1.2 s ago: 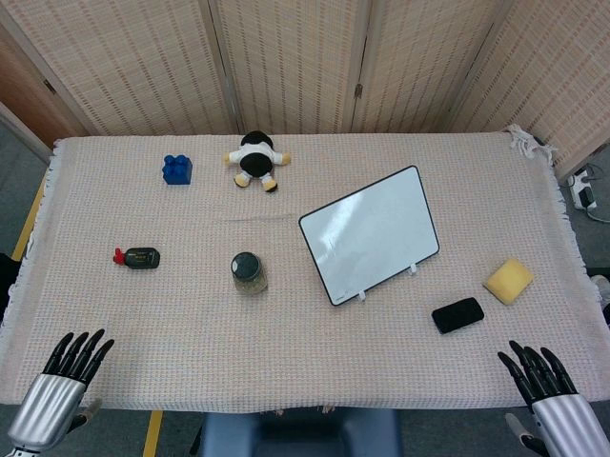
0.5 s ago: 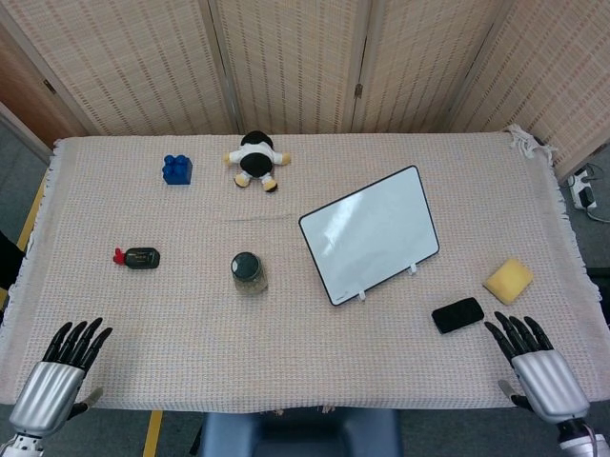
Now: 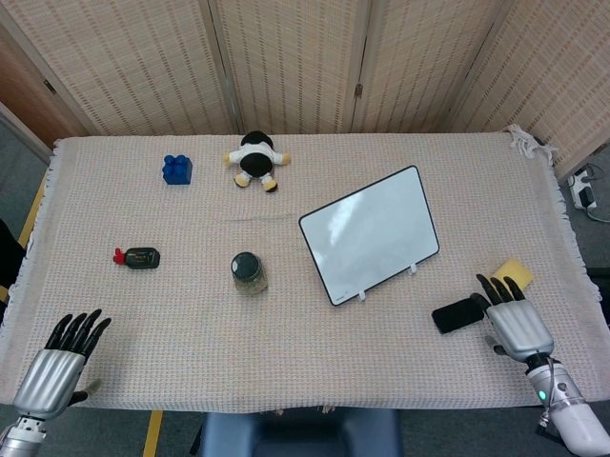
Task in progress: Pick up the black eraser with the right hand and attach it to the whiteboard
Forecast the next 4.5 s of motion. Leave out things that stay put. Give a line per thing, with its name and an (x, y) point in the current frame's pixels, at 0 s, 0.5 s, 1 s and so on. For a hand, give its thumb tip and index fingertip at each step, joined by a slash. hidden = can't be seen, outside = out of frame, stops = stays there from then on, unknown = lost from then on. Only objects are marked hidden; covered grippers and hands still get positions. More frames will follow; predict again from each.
black eraser: (457, 315) (457, 315) (458, 316) (460, 320) (455, 305) (424, 266) (386, 237) (375, 231) stops
right hand: (487, 337)/(471, 296) (480, 330)/(465, 293) (472, 330)/(457, 295) (471, 331)/(460, 300) (466, 316)/(457, 286) (434, 278)/(429, 249) (397, 251)/(392, 221) (385, 243)/(380, 211) (420, 275)/(414, 233) (464, 317)/(458, 263)

